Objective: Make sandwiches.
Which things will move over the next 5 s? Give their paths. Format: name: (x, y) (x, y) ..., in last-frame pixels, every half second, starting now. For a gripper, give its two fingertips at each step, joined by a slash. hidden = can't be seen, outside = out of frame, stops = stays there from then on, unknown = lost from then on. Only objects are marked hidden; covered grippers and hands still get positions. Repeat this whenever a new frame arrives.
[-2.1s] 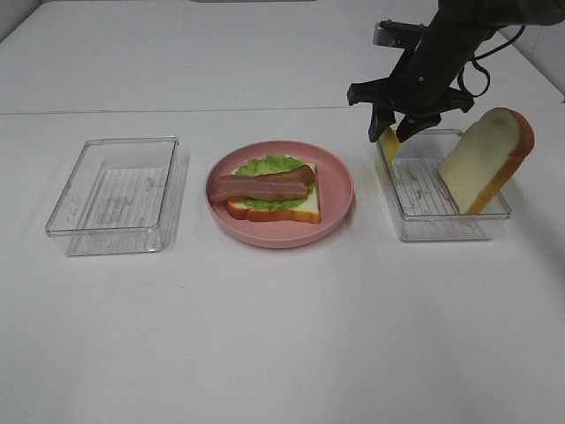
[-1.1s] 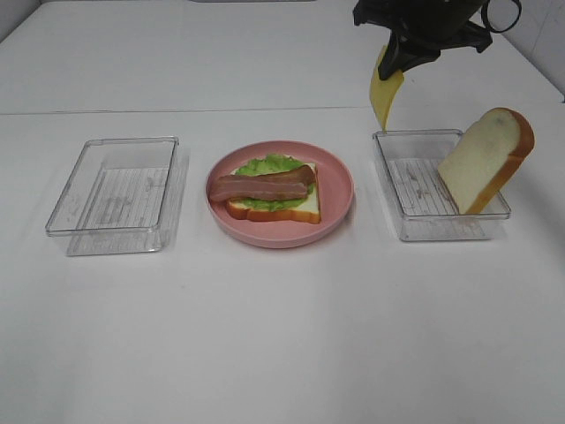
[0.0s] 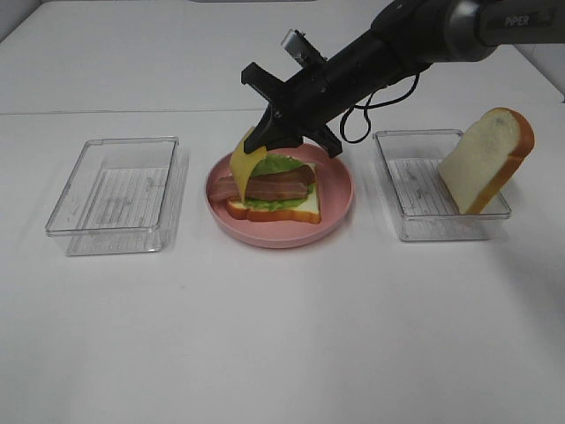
yellow cheese slice: (246, 163) (258, 175) (266, 184) stops
white bread slice: (486, 160) (486, 160) (486, 160) (486, 160) (486, 160) (486, 160) (486, 159) (455, 146) (359, 115) (281, 125) (261, 151)
black robot gripper: (245, 152)/(251, 150) (261, 158)/(267, 157) (290, 134)/(330, 146) (366, 92)/(416, 105) (476, 83)/(533, 100) (488, 118)/(542, 128) (483, 134)/(523, 139) (463, 121)/(486, 121) (373, 90)/(398, 93) (297, 102)/(321, 108) (277, 129)/(301, 137)

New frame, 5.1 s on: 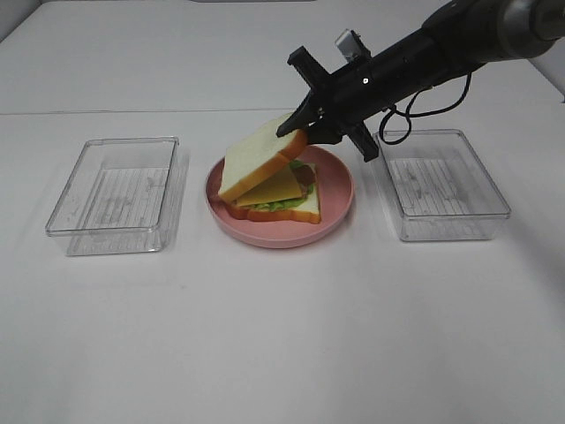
white bread slice: (262, 157) (272, 172) stops
black robot gripper: (278, 135)/(302, 143) (279, 146)/(322, 177) outside outside outside outside outside outside outside outside outside

